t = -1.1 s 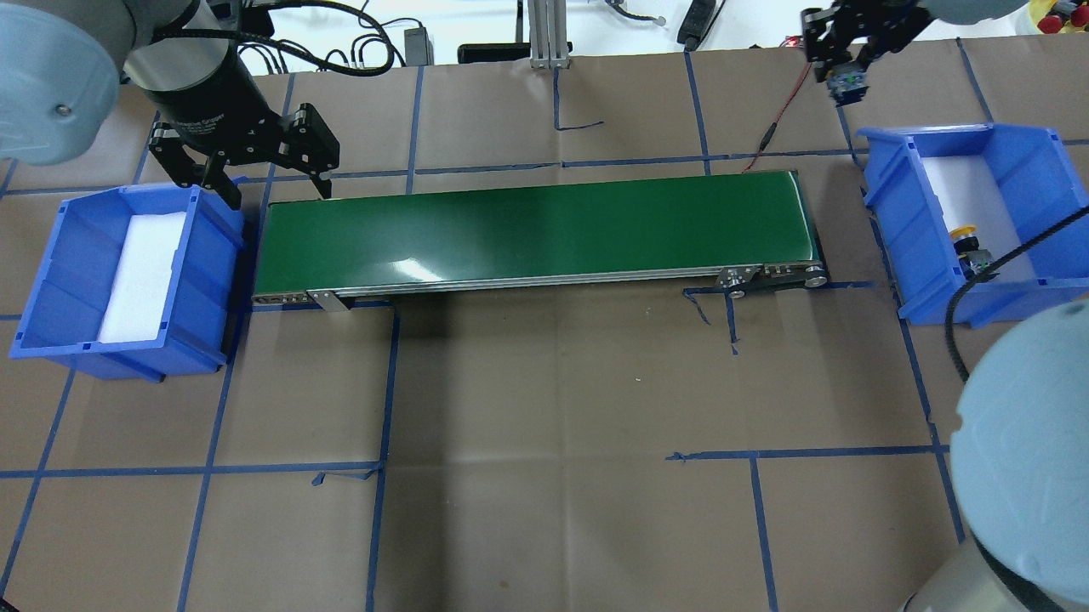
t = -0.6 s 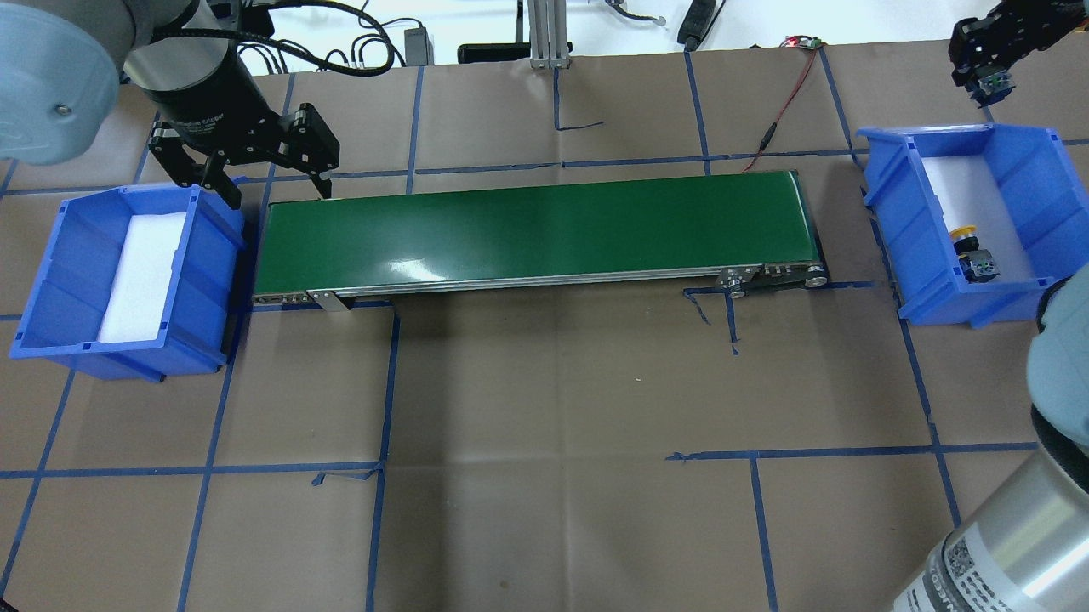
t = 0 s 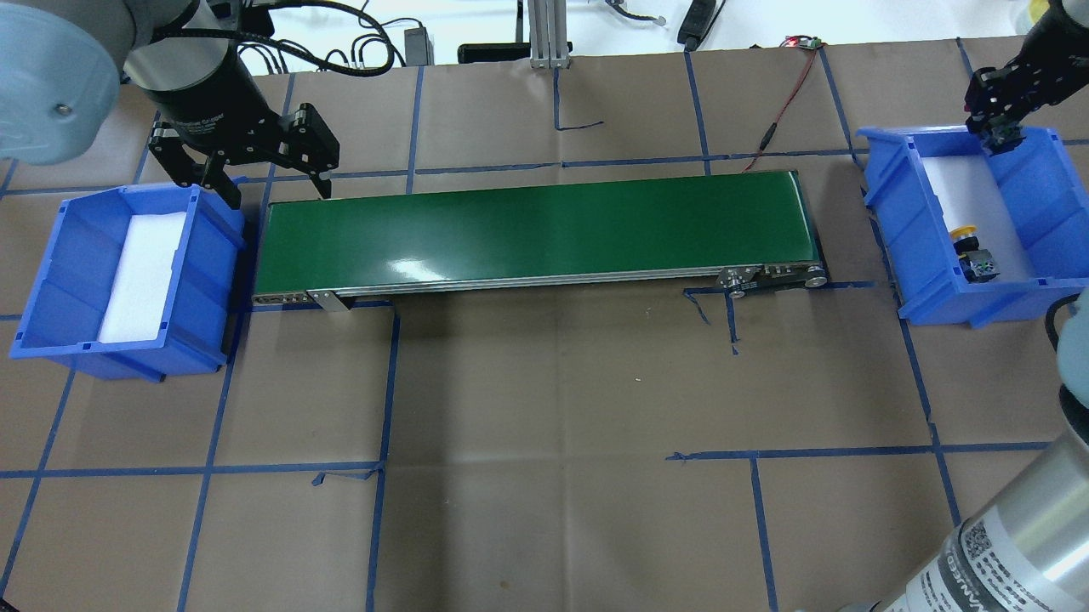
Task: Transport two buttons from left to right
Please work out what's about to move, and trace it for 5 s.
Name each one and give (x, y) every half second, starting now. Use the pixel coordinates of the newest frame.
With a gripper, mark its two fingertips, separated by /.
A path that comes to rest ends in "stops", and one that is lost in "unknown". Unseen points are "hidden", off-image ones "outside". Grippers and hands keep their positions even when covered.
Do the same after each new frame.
red-capped push button: (1000, 131) (974, 173) (959, 192) stops
robot's right gripper: (965, 142)/(996, 140) (947, 175)/(976, 175) (936, 194)/(965, 195) (934, 197)/(962, 197) (936, 198)/(968, 199) (937, 181)/(998, 182) (957, 125)/(1028, 124) (861, 112)/(939, 101) (758, 136)/(850, 135) (725, 190)/(816, 191) (724, 204)/(815, 206)

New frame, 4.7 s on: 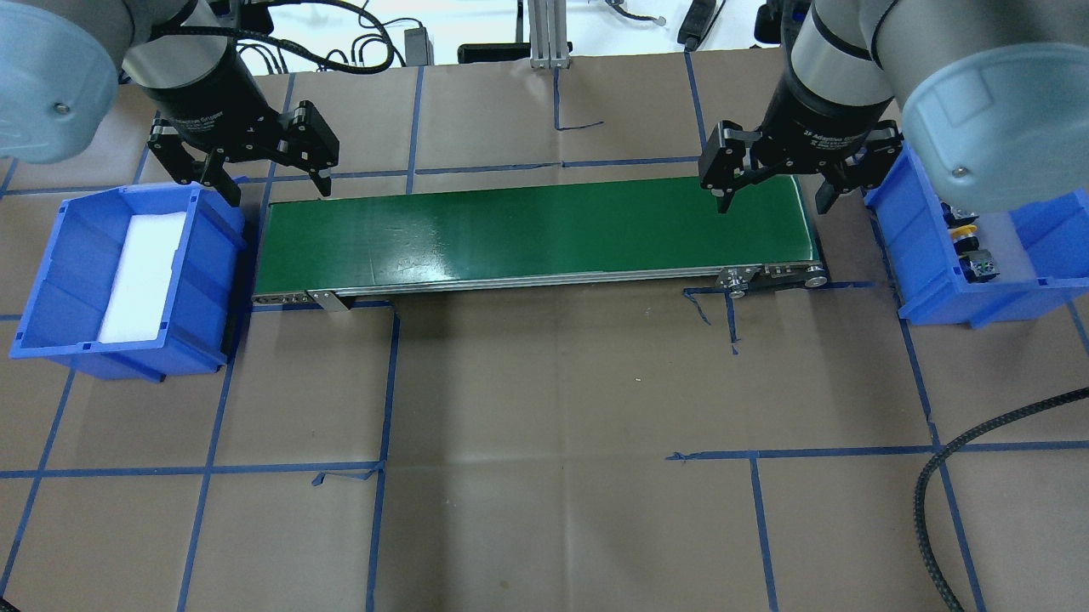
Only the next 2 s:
robot's right gripper: (724, 204)/(815, 205) (726, 199)/(817, 200) (739, 181)/(833, 181) stops

